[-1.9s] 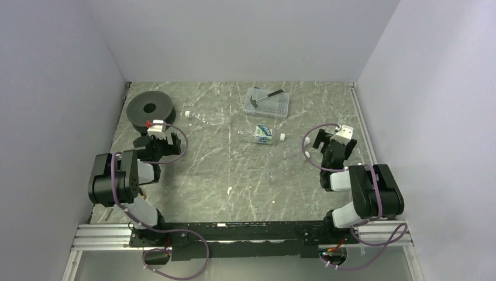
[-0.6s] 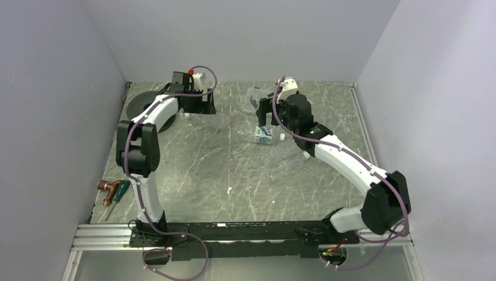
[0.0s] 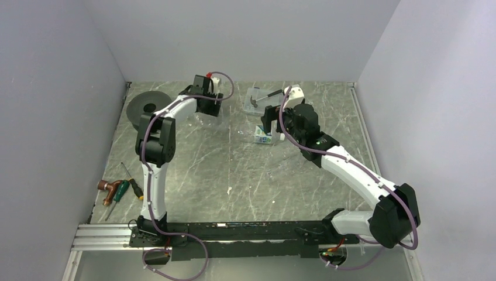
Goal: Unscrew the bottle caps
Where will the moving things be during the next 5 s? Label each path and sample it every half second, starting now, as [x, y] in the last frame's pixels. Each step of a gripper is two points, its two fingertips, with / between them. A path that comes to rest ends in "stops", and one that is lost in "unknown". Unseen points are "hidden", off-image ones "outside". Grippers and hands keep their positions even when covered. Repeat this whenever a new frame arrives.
clear plastic bottle: [208, 120] [197, 135] [191, 138] [186, 140] [186, 143] [196, 138] [204, 129] [208, 127] [207, 128] [206, 130] [204, 135]
white and blue bottle cap: hidden hidden hidden hidden hidden [209, 110] [220, 107] [230, 101] [230, 100] hidden hidden
robot's left gripper: [203, 110]/[217, 114] [206, 128]/[218, 133] [187, 102]/[208, 110] [171, 128]/[192, 132] [180, 142]/[199, 145] [190, 144]/[203, 148] [198, 136]/[209, 144] [206, 124]/[215, 140] [208, 124]/[216, 141] [208, 123]/[218, 145] [209, 126]/[221, 146]
robot's right gripper: [262, 118]/[284, 112] [263, 115]/[285, 110] [262, 116]/[284, 110] [263, 119]/[285, 113] [263, 122]/[284, 116] [262, 121]/[283, 115] [253, 112]/[274, 109] [239, 103]/[253, 101] [227, 102]/[239, 99] [220, 100]/[224, 99] [210, 114]/[216, 111]

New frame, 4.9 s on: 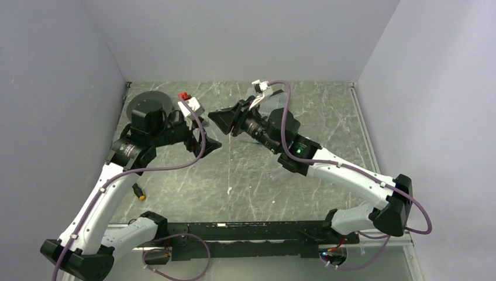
clear plastic bottle: [204, 135] [204, 139] [202, 137] [202, 134] [201, 132] [202, 130] [206, 134] [202, 130] [199, 126] stops
white and blue bottle cap: hidden hidden [221, 111] hidden hidden hidden [221, 104] [218, 101] [217, 100] hidden hidden
robot's left gripper: [209, 124]/[221, 144] [209, 132]/[220, 152] [212, 134]/[217, 143] [210, 132]/[216, 141] [209, 129]/[216, 138] [210, 128]/[217, 136] [221, 139]/[224, 148] [220, 133]/[223, 144] [208, 121]/[215, 131] stops
robot's right gripper: [210, 113]/[216, 111] [210, 114]/[217, 112] [207, 112]/[226, 108] [212, 101]/[227, 100] [213, 104]/[221, 105] [211, 101]/[217, 100] [215, 110]/[218, 105] [214, 114]/[229, 97] [214, 93]/[231, 89] [206, 95]/[218, 93] [205, 95]/[212, 93]

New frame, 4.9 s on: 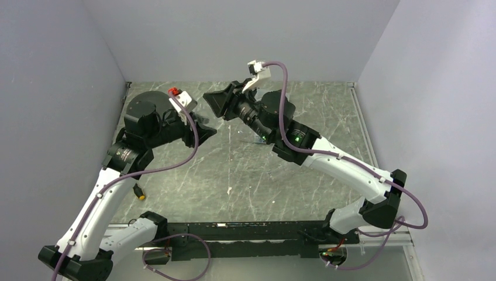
clear plastic bottle: [199, 125] [206, 137] [208, 141] [203, 132] [204, 131] [209, 139] [205, 136] [200, 129] [198, 125] [201, 127] [205, 143]
white and blue bottle cap: hidden hidden [222, 113] hidden hidden [219, 108] [216, 107] hidden hidden [215, 100] [215, 111]
robot's left gripper: [209, 122]/[216, 131] [224, 142]/[223, 152] [223, 140]/[224, 150] [215, 128]/[220, 138] [216, 129]/[221, 138] [223, 142]/[223, 152] [219, 132]/[222, 143] [209, 122]/[215, 133] [208, 122]/[215, 132] [212, 124]/[218, 134] [221, 147]/[219, 158]
robot's right gripper: [205, 94]/[212, 93] [209, 111]/[210, 104] [213, 102]/[231, 91] [211, 99]/[224, 97] [210, 98]/[217, 97] [206, 109]/[209, 102] [210, 97]/[230, 86] [205, 96]/[225, 91] [204, 98]/[216, 95] [205, 99]/[211, 96] [204, 119]/[205, 112]

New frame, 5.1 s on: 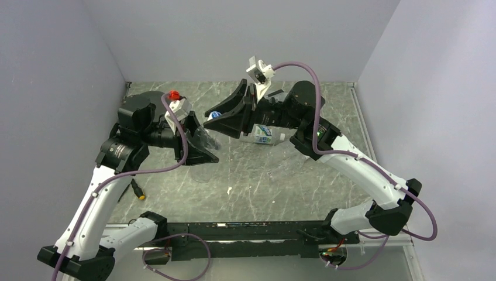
clear plastic bottle: [205, 148] [201, 138] [197, 128] [198, 127] [204, 133] [207, 139] [199, 127] [196, 123] [197, 123] [200, 129] [203, 135]
white and blue bottle cap: [215, 116] [215, 116] [212, 106] hidden hidden [218, 109] [215, 99] [213, 96] hidden hidden [214, 113]
robot's left gripper: [220, 149]/[218, 160] [215, 133]/[219, 144] [209, 122]/[215, 133] [209, 123]/[216, 133] [219, 132]/[222, 143] [223, 146]/[222, 157] [212, 122]/[218, 132] [206, 117]/[213, 127] [207, 120]/[214, 129] [218, 132]/[221, 142] [222, 143]/[221, 155]
robot's right gripper: [204, 123]/[205, 112] [203, 96]/[225, 84] [206, 95]/[222, 91] [206, 96]/[213, 95] [205, 103]/[210, 98] [209, 117]/[211, 107] [203, 93]/[226, 83] [203, 98]/[217, 94] [204, 95]/[212, 93] [207, 101]/[211, 95] [210, 114]/[219, 91]

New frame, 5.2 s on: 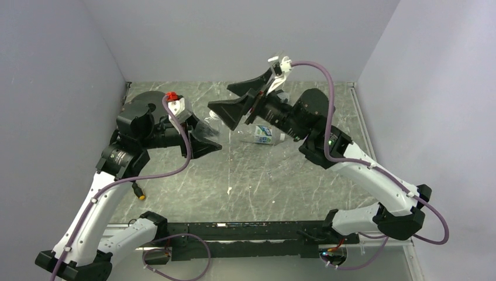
clear plastic bottle: [204, 137] [199, 129] [201, 130] [207, 139] [203, 136] [199, 129] [201, 131] [205, 141] [205, 142] [200, 130] [198, 127]
robot's left gripper: [219, 135]/[221, 146] [212, 125]/[217, 135] [211, 125]/[217, 135] [221, 141]/[221, 153] [217, 132]/[220, 145] [211, 123]/[217, 134] [210, 123]/[216, 134] [222, 146]/[221, 158] [219, 138]/[221, 150] [210, 125]/[216, 135] [208, 123]/[215, 133]
robot's right gripper: [209, 103]/[227, 86] [199, 100]/[218, 92] [203, 97]/[211, 93] [203, 112]/[206, 104] [204, 99]/[224, 84] [198, 95]/[217, 88] [201, 99]/[208, 95] [204, 120]/[207, 112] [201, 98]/[223, 80] [201, 88]/[223, 80] [201, 97]/[215, 91]

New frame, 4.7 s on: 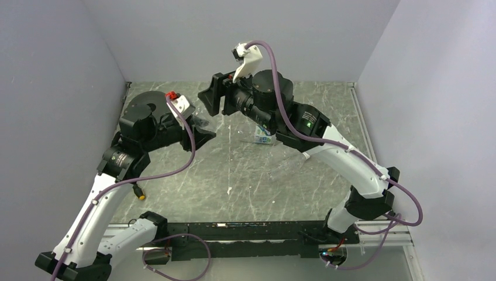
clear plastic bottle: [198, 127] [198, 127] [202, 132] [205, 140] [207, 139] [201, 125] [200, 124] [204, 137] [204, 148] [202, 157] [202, 158]
white and blue bottle cap: hidden hidden hidden [212, 109] [216, 109] hidden hidden [225, 82] hidden hidden hidden
robot's left gripper: [209, 124]/[215, 134] [208, 123]/[215, 133] [215, 129]/[220, 140] [221, 141]/[221, 153] [222, 140]/[222, 152] [211, 122]/[217, 133] [208, 120]/[215, 130] [216, 132]/[220, 143] [220, 146]/[221, 159] [217, 154]/[217, 167] [218, 154]/[218, 167]
robot's right gripper: [200, 93]/[218, 86] [203, 97]/[211, 94] [203, 102]/[209, 97] [202, 116]/[204, 108] [199, 120]/[210, 95] [196, 95]/[221, 82] [199, 94]/[212, 89] [207, 92]/[213, 88] [235, 104]/[240, 98] [270, 169]/[276, 167] [287, 172]/[293, 173]

